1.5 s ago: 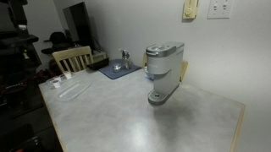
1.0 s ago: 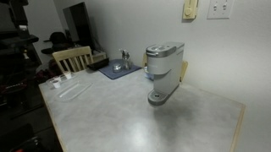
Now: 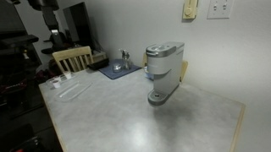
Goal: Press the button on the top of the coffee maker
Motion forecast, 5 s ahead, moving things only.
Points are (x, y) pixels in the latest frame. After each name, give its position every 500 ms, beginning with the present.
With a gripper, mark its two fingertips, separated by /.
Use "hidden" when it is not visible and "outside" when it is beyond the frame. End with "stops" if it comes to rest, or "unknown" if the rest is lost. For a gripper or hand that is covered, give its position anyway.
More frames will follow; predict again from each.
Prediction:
gripper: (60, 42)/(60, 43) (63, 42)/(63, 43) (69, 40)/(69, 40) (85, 38)/(83, 39) (102, 35)/(97, 37) (104, 30)/(99, 32) (113, 31)/(107, 34) (133, 36)/(124, 37) (139, 37)/(129, 36) (140, 37)/(130, 36) (152, 36)/(140, 35)

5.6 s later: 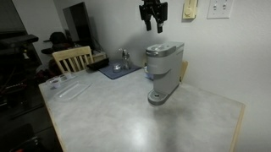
gripper: (160, 33)/(149, 31) (159, 32)/(156, 32) (157, 36)/(156, 36) (155, 43)/(155, 43) (154, 48)/(154, 48) (157, 47)/(156, 47) (158, 48)/(158, 48) (157, 48)/(157, 48) (156, 49)/(156, 49) (155, 48)/(155, 48) (161, 33)/(161, 33)

